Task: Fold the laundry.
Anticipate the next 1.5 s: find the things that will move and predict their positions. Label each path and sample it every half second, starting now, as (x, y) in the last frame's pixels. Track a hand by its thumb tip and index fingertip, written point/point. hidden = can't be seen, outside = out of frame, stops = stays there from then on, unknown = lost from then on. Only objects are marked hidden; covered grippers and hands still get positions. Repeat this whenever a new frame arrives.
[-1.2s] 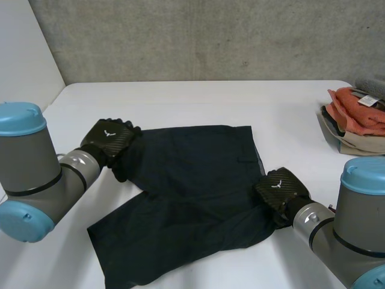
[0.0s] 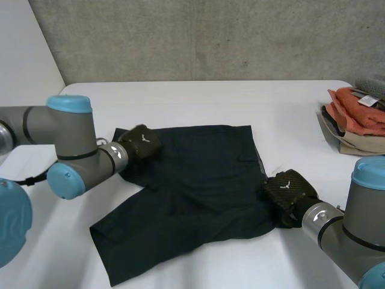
left robot hand: (140, 169)/(162, 150) (103, 180)/(118, 145) (103, 223)/(119, 173) (120, 263)/(137, 214)

